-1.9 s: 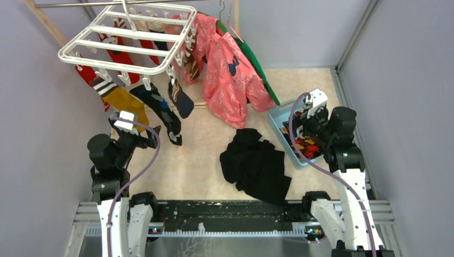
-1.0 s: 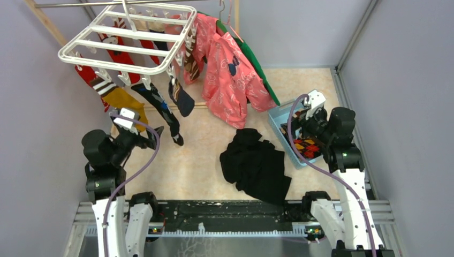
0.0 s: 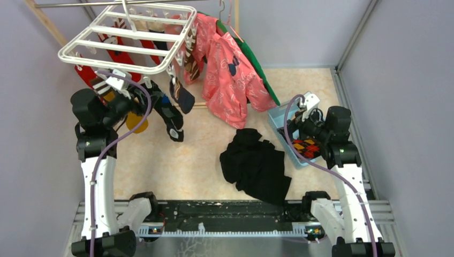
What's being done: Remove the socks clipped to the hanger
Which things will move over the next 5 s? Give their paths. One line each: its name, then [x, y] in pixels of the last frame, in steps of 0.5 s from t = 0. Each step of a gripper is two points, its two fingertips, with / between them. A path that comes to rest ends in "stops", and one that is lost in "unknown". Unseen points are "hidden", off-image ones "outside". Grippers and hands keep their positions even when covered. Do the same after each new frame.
black sock with blue and grey patches: [165, 109] [172, 111] [179, 112] [186, 113] [193, 114] [187, 118] stops
navy ankle sock: [182, 96] [184, 94] [190, 92] [195, 89] [201, 87] [199, 89] stops
mustard sock with striped cuff: [126, 106] [127, 106] [132, 106] [136, 107] [141, 107] [150, 108] [142, 108] [152, 106] [148, 102] [149, 110] [149, 104]
white clip hanger: [131, 37] [132, 36] [134, 36] [137, 36] [140, 35] [139, 35] [140, 35] stops
robot's left gripper: [146, 86]/[159, 93] [163, 93]/[163, 93] [188, 91]/[188, 91] [196, 96]/[196, 96] [192, 92]/[196, 99] [178, 85]/[188, 97] [171, 73]/[179, 83] [172, 72]/[178, 80] [172, 72]/[179, 80] [169, 78]/[180, 90] [173, 74]/[180, 83]
robot's right gripper: [278, 128]/[296, 114] [269, 121]/[284, 106] [224, 113]/[232, 92] [199, 111]/[203, 95] [193, 109]/[193, 109] [186, 118]/[186, 118] [185, 120]/[185, 120] stops

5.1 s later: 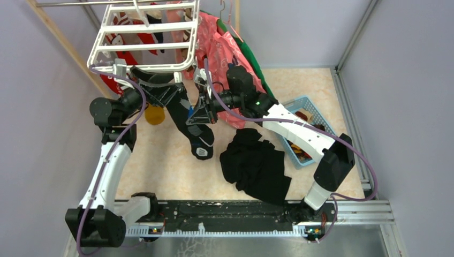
mustard sock with striped cuff: [150, 100] [150, 109] [151, 105] [144, 107] [143, 108] [154, 111] [143, 106] [152, 106] [143, 108] [150, 108] [147, 111]
robot's left gripper: [174, 73]/[180, 82] [170, 78]/[179, 88] [167, 80]/[179, 91] [165, 82]/[175, 91] [165, 86]/[174, 97] [161, 86]/[171, 96] [164, 77]/[173, 85] [174, 73]/[181, 84] [173, 69]/[178, 76] [174, 71]/[176, 74] [176, 75]/[177, 76]

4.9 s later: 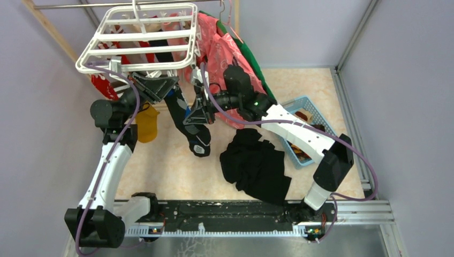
black sock with blue and grey patches: [187, 121] [187, 123] [187, 125] [187, 125] [186, 124] [186, 124] [191, 128] [203, 124] [254, 104] [295, 97] [293, 121]
navy ankle sock: [199, 87] [198, 89] [198, 90] [199, 91] [198, 92] [196, 91] [194, 91] [197, 92] [201, 91] [211, 80] [210, 82]
mustard sock with striped cuff: [144, 111] [154, 108] [151, 107] [148, 108] [148, 108] [149, 106] [148, 105] [150, 106] [143, 103] [143, 107] [147, 102]
white clip hanger: [140, 37] [140, 36] [143, 36] [146, 36] [148, 37] [150, 37] stops
robot's left gripper: [176, 74]/[177, 76] [174, 74]/[176, 80] [175, 73]/[177, 78] [176, 74]/[177, 77] [176, 74]/[176, 76] [176, 75]/[176, 76] [177, 75]/[177, 76] [176, 75]/[177, 76] [174, 77]/[181, 83] [166, 93]/[181, 106] [159, 105]/[176, 120]
robot's right gripper: [183, 123]/[183, 122] [184, 126]/[184, 126] [183, 130]/[183, 130] [184, 130]/[184, 130] [184, 130]/[184, 129] [184, 130]/[184, 129] [189, 132]/[189, 132] [198, 129]/[198, 129] [246, 99]/[246, 98] [299, 86]/[300, 85] [291, 114]/[295, 111]

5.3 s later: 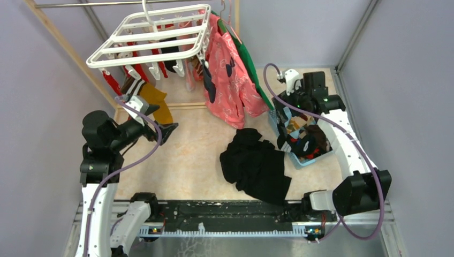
navy ankle sock: [209, 84] [210, 84] [208, 85] [207, 85] [209, 86] [205, 82] [201, 82] [198, 99] [195, 104] [194, 102] [194, 99]
mustard sock with striped cuff: [150, 98] [150, 100] [148, 102] [145, 104] [147, 100] [149, 99] [145, 103] [141, 104] stops
robot's left gripper: [161, 106]/[178, 122] [165, 108]/[181, 124] [167, 108]/[182, 124] [169, 109]/[184, 125] [169, 109]/[184, 125] [170, 110]/[184, 126] [171, 109]/[185, 125] [175, 93]/[187, 110] [191, 92]/[199, 113] [198, 103]/[198, 103] [198, 101]/[198, 101]
robot's right gripper: [277, 115]/[295, 103] [236, 96]/[249, 75] [197, 98]/[208, 79] [193, 82]/[201, 72] [195, 91]/[209, 75] [192, 86]/[207, 70] [199, 74]/[200, 73] [194, 92]/[194, 91] [193, 95]/[193, 94] [193, 92]/[193, 91] [184, 86]/[192, 75]

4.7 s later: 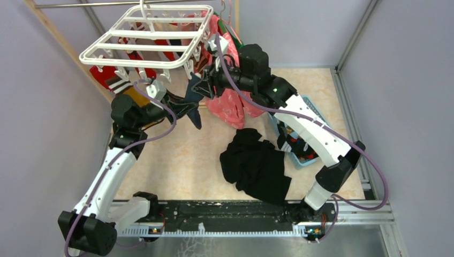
navy ankle sock: [194, 100] [195, 98] [195, 98] [195, 99] [195, 105] [195, 117] [196, 119] [203, 120] [253, 122] [303, 124] [295, 125]
mustard sock with striped cuff: [139, 101] [143, 107] [142, 106] [142, 105] [135, 97] [145, 103] [145, 101] [148, 103] stops
robot's left gripper: [198, 102]/[198, 102] [198, 101]/[198, 101] [198, 101]/[198, 101] [196, 104]/[196, 104] [195, 109]/[195, 109] [196, 113]/[196, 113] [196, 114]/[196, 114] [193, 108]/[197, 119] [188, 105]/[198, 126] [182, 107]/[192, 132] [169, 119]/[181, 143]
robot's right gripper: [191, 88]/[196, 82] [182, 77]/[191, 67] [182, 70]/[186, 66] [183, 68]/[185, 65] [187, 85]/[200, 69] [199, 110]/[208, 91] [197, 116]/[198, 110] [209, 109]/[209, 109] [268, 92]/[268, 92] [308, 104]/[309, 104] [300, 122]/[306, 118]

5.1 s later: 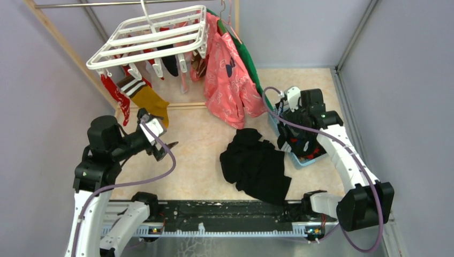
mustard sock with striped cuff: [148, 99] [152, 102] [153, 103] [154, 103] [158, 106] [164, 111] stops
robot's left gripper: [164, 119]/[178, 141] [136, 107]/[157, 120] [130, 100]/[148, 105] [143, 91]/[149, 94] [154, 95]/[154, 95] [159, 98]/[159, 98] [160, 99]/[160, 99] [159, 97]/[160, 98] [151, 84]/[156, 87] [143, 73]/[150, 77] [141, 67]/[145, 70]
robot's right gripper: [295, 127]/[310, 117] [282, 116]/[298, 100] [258, 129]/[266, 107] [233, 127]/[237, 108] [207, 112]/[210, 99] [188, 108]/[189, 96] [172, 114]/[170, 103] [170, 109]/[170, 109] [170, 109]/[170, 109] [170, 110]/[170, 110] [168, 113]/[168, 113]

